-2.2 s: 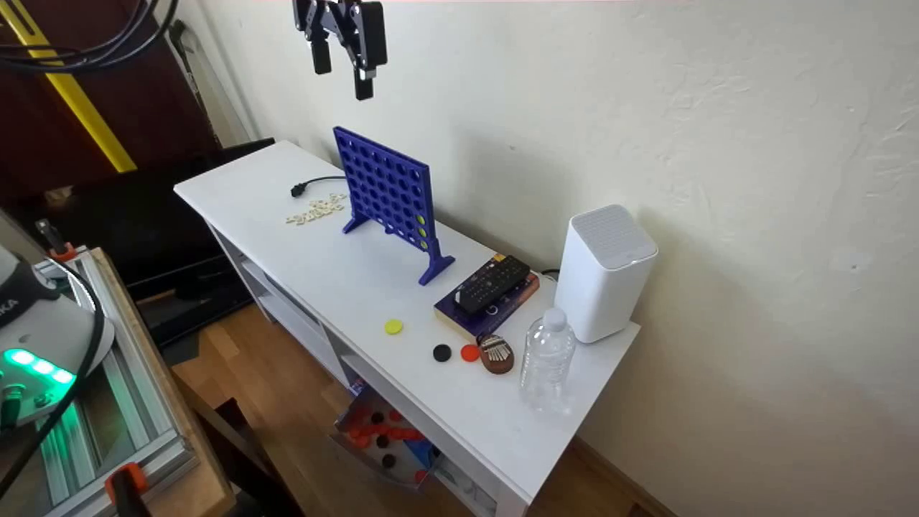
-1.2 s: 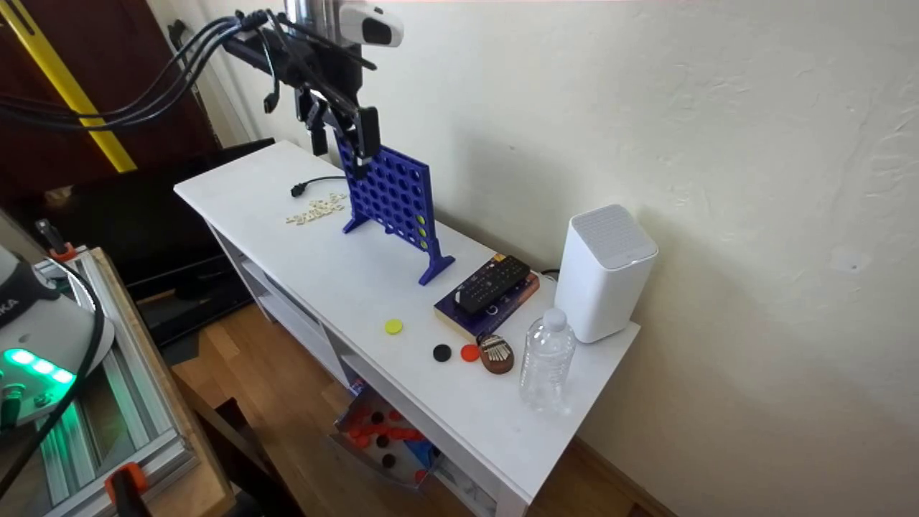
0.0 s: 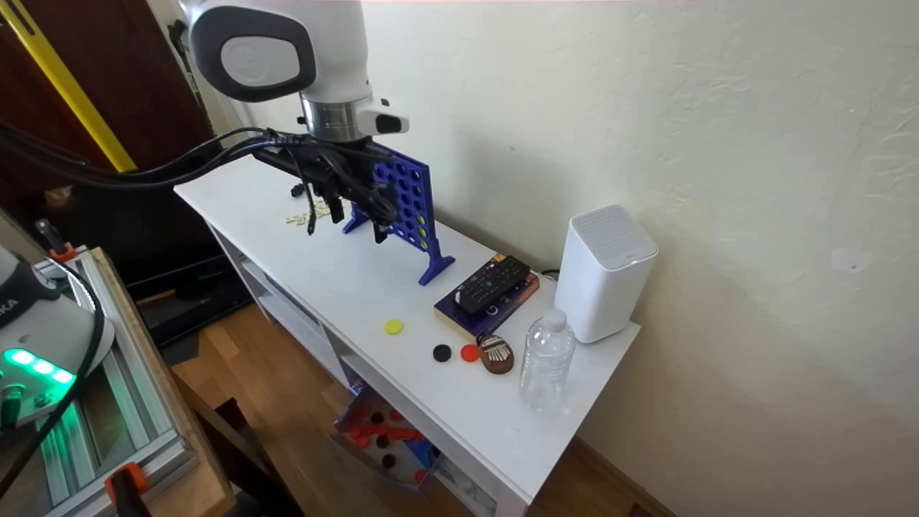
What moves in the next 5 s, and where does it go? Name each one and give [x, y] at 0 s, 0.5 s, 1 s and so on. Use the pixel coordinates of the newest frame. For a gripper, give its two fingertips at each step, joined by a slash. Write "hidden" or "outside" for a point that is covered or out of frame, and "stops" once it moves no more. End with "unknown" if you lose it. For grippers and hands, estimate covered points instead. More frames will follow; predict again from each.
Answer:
gripper: [381, 241]/[342, 222] [378, 254]/[344, 234] [395, 284]/[363, 263] [408, 303]/[374, 284] [411, 314]/[375, 297] [409, 321]/[374, 303] [408, 328]/[378, 312] [408, 328]/[386, 316] [415, 338]/[380, 319] [412, 335]/[381, 321] [412, 335]/[396, 327]

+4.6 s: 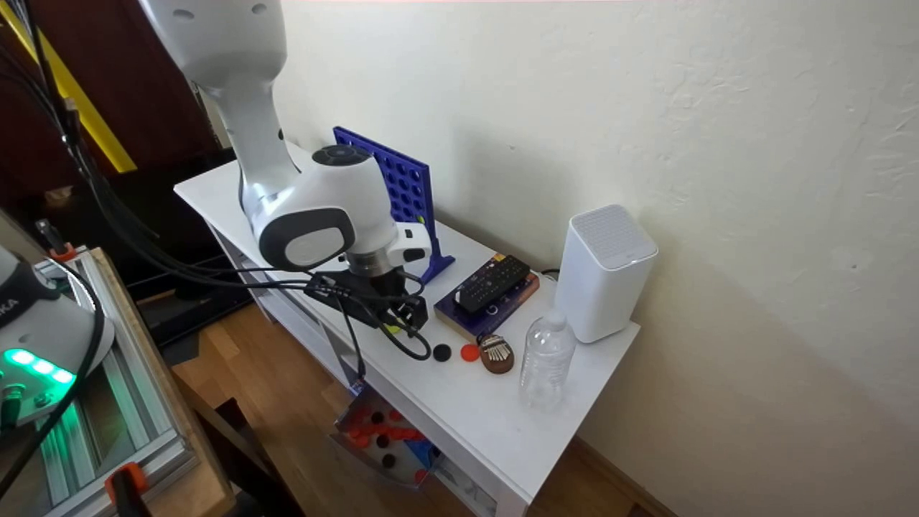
gripper: [412, 335]/[385, 322] [412, 334]/[396, 327] [414, 312]/[399, 305] [418, 302]/[397, 292] [420, 319]/[386, 300] [413, 323]/[381, 305] [408, 325]/[386, 313] [415, 330]/[384, 312] [411, 329]/[396, 320] stops

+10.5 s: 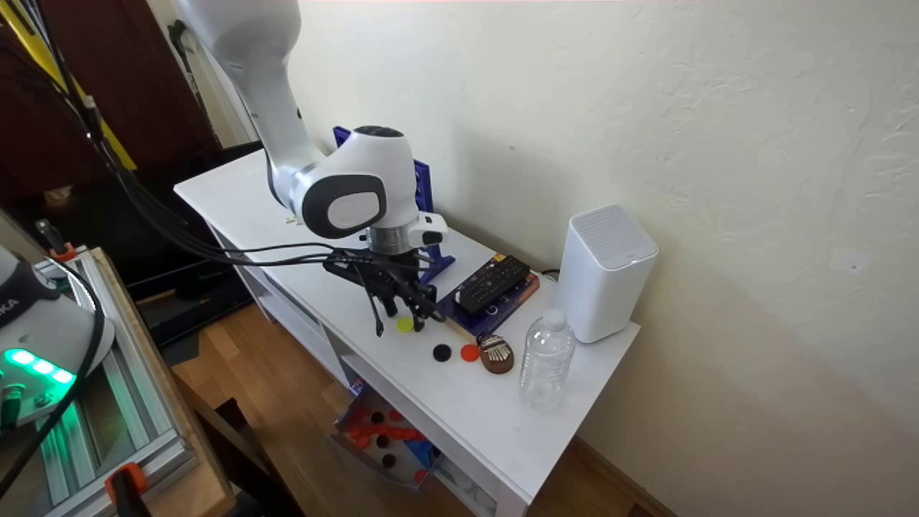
yellow game disc: [405, 325] [406, 325] [409, 321] [411, 310] [408, 295] [406, 274] [406, 250] [403, 227] [404, 207] [408, 192] [409, 186]
gripper: [418, 329]/[393, 318] [416, 328]/[402, 322] [418, 326]/[403, 320] [421, 313]/[407, 308] [419, 298]/[405, 293] [417, 274]/[403, 270] [415, 248]/[402, 244] [413, 224]/[400, 220] [415, 203]/[401, 200] [417, 188]/[404, 186] [419, 182]/[405, 181]

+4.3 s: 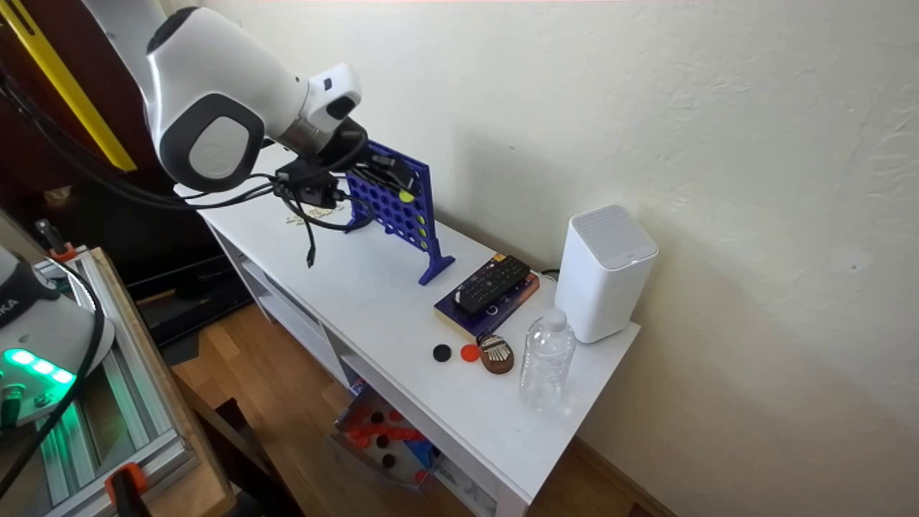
yellow game disc: [406, 195] [409, 187] [408, 184] [408, 174] [410, 168] [411, 163] [411, 160] stops
gripper: [416, 191]/[403, 189] [418, 183]/[405, 181] [418, 180]/[404, 178] [417, 169]/[404, 168] [420, 163]/[406, 162] [421, 155]/[408, 154] stops

